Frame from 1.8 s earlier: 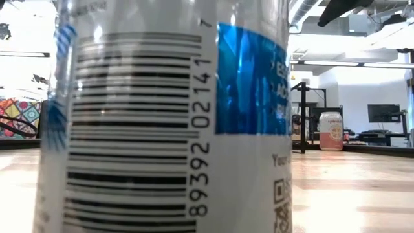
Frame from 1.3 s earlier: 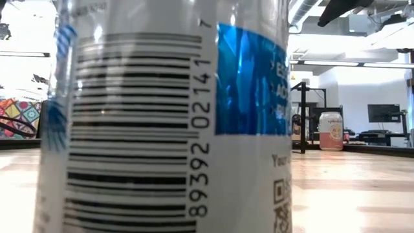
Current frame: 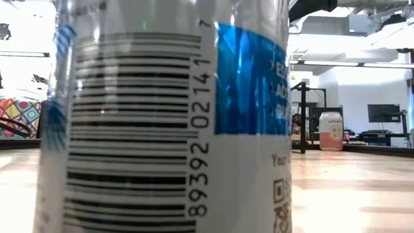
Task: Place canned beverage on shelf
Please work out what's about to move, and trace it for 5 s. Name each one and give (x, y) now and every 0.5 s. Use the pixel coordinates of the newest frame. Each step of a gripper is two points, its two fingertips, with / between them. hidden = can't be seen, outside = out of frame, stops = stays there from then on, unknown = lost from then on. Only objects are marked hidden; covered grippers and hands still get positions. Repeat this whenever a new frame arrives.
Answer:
robot's left gripper: (187, 52)/(164, 37) (185, 53)/(157, 33) (191, 19)/outside (173, 30)/(179, 4) (178, 65)/(191, 51) (180, 75)/(190, 67) (217, 30)/(207, 16) (200, 66)/(167, 61) (210, 78)/(176, 63) (212, 54)/(176, 32) (165, 30)/(139, 8)
robot's right gripper: outside/(283, 29) outside/(283, 29) outside/(283, 29) outside/(281, 28) outside/(282, 29) (277, 2)/(281, 34) (278, 0)/(282, 35) outside/(281, 35) (268, 7)/(278, 40) outside/(272, 33) outside/(223, 30)

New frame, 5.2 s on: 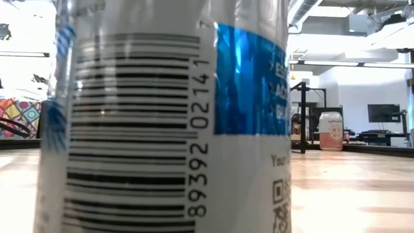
robot's left gripper: (145, 29)/(126, 2) (152, 50)/(143, 18) (178, 39)/(184, 16) (186, 65)/(202, 52) (185, 67)/(196, 59) (232, 11)/outside (232, 42)/(216, 30) (228, 59)/(210, 47) (239, 37)/(220, 10) (191, 28)/outside (165, 32)/(181, 17)
robot's right gripper: (191, 18)/(204, 44) (207, 5)/(216, 33) (214, 5)/(224, 31) outside/(230, 28) outside/(231, 29) outside/(246, 27) outside/(262, 25) outside/(257, 29) outside/(256, 28) outside/(255, 28) outside/(254, 30)

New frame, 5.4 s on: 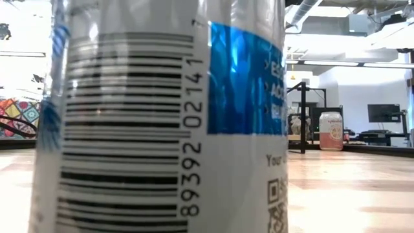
robot's left gripper: (172, 47)/(194, 35) (183, 43)/(207, 30) (194, 67)/(219, 60) (209, 69)/(221, 67) (251, 53)/(250, 40) (247, 66)/(244, 56) (245, 69)/(241, 53) (220, 15)/outside (148, 43)/(143, 30) (123, 28)/(109, 7) (110, 48)/(95, 30)
robot's right gripper: outside/(253, 30) outside/(253, 30) outside/(252, 30) (241, 1)/(253, 33) (264, 18)/(271, 43) (259, 17)/(267, 45) (254, 13)/(264, 42) outside/(257, 36) (202, 13)/(220, 54) (194, 10)/(214, 52) (187, 14)/(209, 52)

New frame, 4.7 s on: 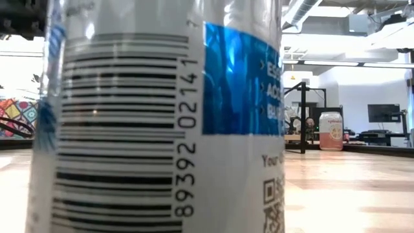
robot's left gripper: (115, 32)/(101, 12) (107, 36)/(92, 19) (110, 62)/(96, 48) (110, 69)/(99, 55) stops
robot's right gripper: (194, 20)/(215, 58) (194, 13)/(216, 47) (199, 42)/(226, 69) (202, 58)/(226, 78) (215, 41)/(228, 55) (227, 11)/(231, 26) (242, 54)/(241, 61) (245, 75)/(245, 81) (243, 86)/(243, 92) (239, 84)/(240, 91) (234, 78)/(235, 83)

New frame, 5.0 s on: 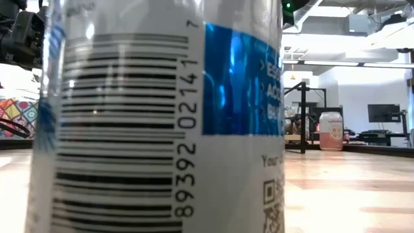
robot's right gripper: (234, 78)/(235, 83) (244, 54)/(243, 66) (256, 71)/(257, 75) (255, 94)/(255, 94) (252, 92)/(252, 92) (249, 101)/(249, 101) (246, 105)/(246, 105) (251, 108)/(251, 108) stops

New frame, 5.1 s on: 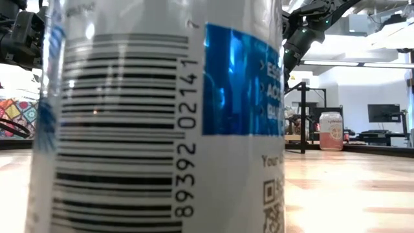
robot's right gripper: (250, 108)/(250, 108) (250, 108)/(250, 108) (249, 112)/(249, 112) (247, 109)/(247, 109) (245, 99)/(245, 99) (256, 108)/(256, 108) (250, 66)/(250, 66) (252, 98)/(252, 98) (255, 100)/(255, 100) stops

